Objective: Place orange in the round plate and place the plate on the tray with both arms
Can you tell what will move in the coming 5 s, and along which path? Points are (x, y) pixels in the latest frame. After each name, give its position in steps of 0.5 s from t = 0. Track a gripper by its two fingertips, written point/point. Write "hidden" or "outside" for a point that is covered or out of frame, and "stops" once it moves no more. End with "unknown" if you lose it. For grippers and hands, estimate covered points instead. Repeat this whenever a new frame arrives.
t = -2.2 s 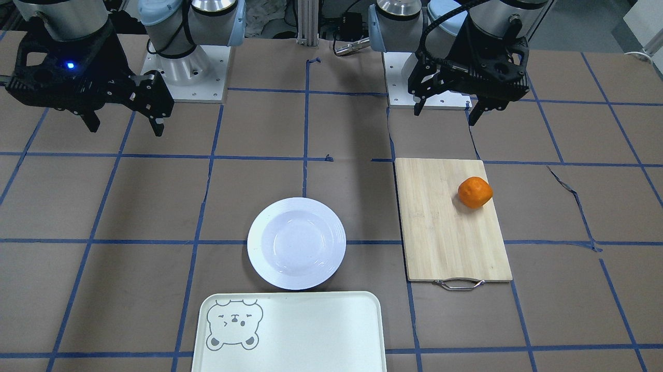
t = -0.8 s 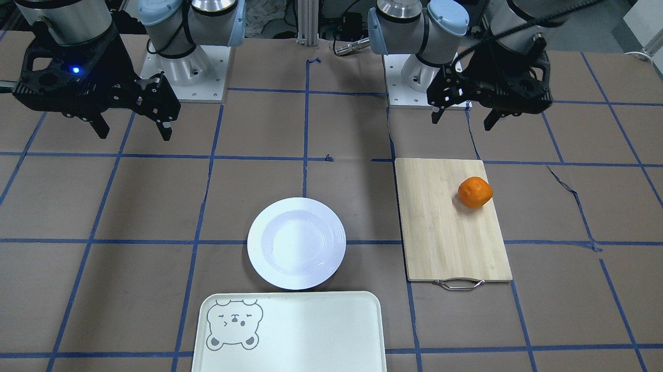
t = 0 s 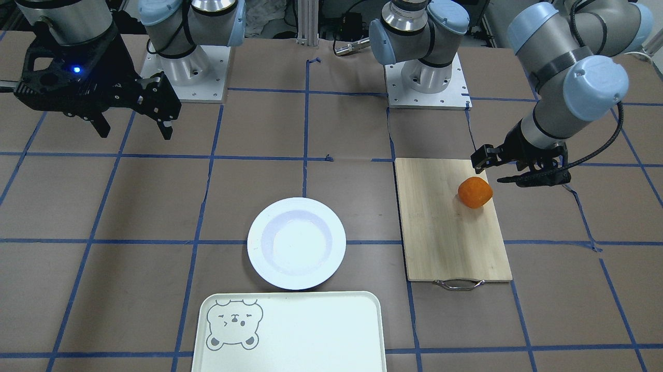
orange: (474, 192) (474, 192) (463, 198) (450, 205) (415, 212) (347, 219) (308, 225) (304, 228) (300, 231) stops
robot's left gripper: (516, 166)/(478, 169) (499, 183)/(465, 185) (492, 191)/(463, 192) (486, 197)/(459, 200) (419, 198)/(393, 206) (348, 204)/(322, 215) (316, 216)/(291, 226) (319, 217)/(288, 227) (354, 203)/(317, 212) (423, 152)/(382, 155) (472, 110)/(424, 110)
robot's right gripper: (167, 136)/(110, 134) (168, 139)/(112, 137) (166, 141)/(110, 139) (163, 142)/(106, 140) (161, 143)/(104, 141) (159, 144)/(103, 141) (159, 145)/(103, 143) (164, 150)/(110, 148) (180, 164)/(133, 165) (235, 216)/(201, 221) (276, 226)/(249, 233)

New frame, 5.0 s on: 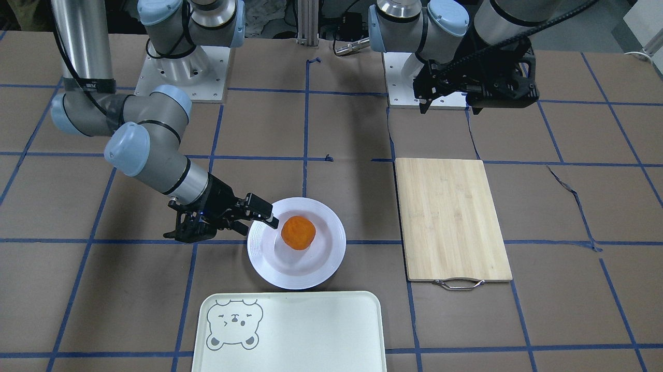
robot's left gripper: (472, 111)/(424, 110) (471, 124)/(420, 123) (468, 125)/(417, 125) (469, 125)/(418, 125) (469, 125)/(419, 125) (468, 125)/(418, 125) (469, 125)/(418, 125) (468, 125)/(418, 125) (468, 126)/(418, 126) stops
robot's right gripper: (276, 226)/(248, 232) (282, 235)/(255, 241) (274, 242)/(246, 247) (274, 235)/(247, 239) (280, 234)/(255, 236) (284, 233)/(260, 235) (283, 236)/(262, 236) (278, 238)/(267, 239) (277, 239)/(268, 239) (274, 240)/(271, 240) (272, 243)/(270, 243)

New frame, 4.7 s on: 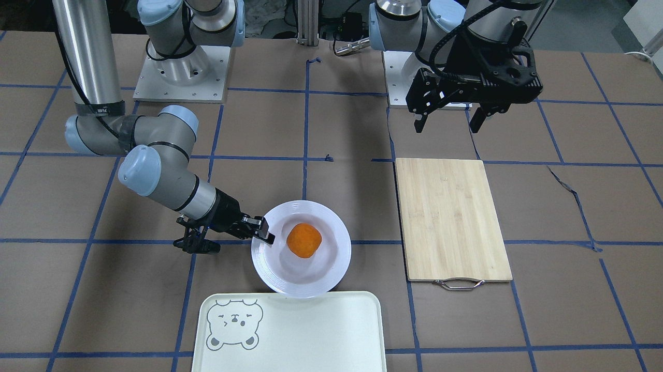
orange: (304, 240) (307, 242) (311, 244) (313, 248) (314, 255) (317, 258) (316, 285) (308, 346) (308, 355) (310, 350) (311, 349)
white round plate: (301, 248) (300, 250) (298, 252) (295, 253) (291, 254) (291, 255) (291, 281) (286, 335) (285, 347) stops
robot's left gripper: (470, 129)/(420, 129) (471, 131)/(421, 131) (472, 135)/(422, 136) (476, 139)/(426, 139) (481, 143)/(432, 145) (479, 142)/(431, 144) (480, 140)/(432, 142) (480, 139)/(432, 142) (482, 140)/(433, 142) (481, 134)/(433, 137) (480, 133)/(431, 135)
robot's right gripper: (274, 241)/(272, 241) (272, 243)/(270, 243) (272, 243)/(270, 243) (272, 241)/(270, 242) (267, 242)/(265, 242) (266, 242)/(264, 242) (264, 255)/(263, 256) (251, 333)/(250, 333) (254, 350)/(253, 350) (256, 346)/(255, 346) (254, 345)/(249, 345)

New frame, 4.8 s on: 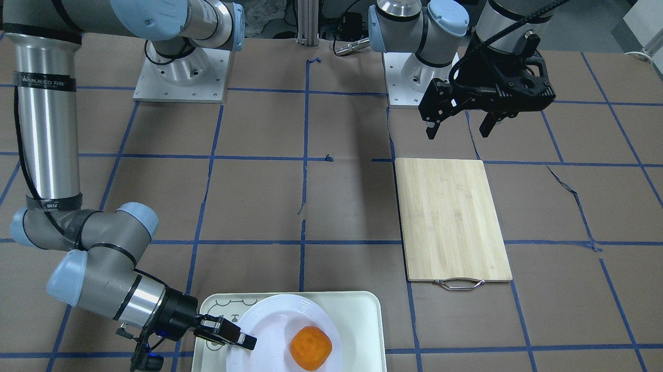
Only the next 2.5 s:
orange: (311, 347) (311, 354) (307, 356) (302, 358) (298, 360) (297, 361)
robot's right gripper: (254, 346)/(252, 345) (247, 349)/(235, 348) (211, 335)/(179, 332) (180, 267)/(132, 266) (177, 165)/(117, 167) (187, 126)/(129, 128)

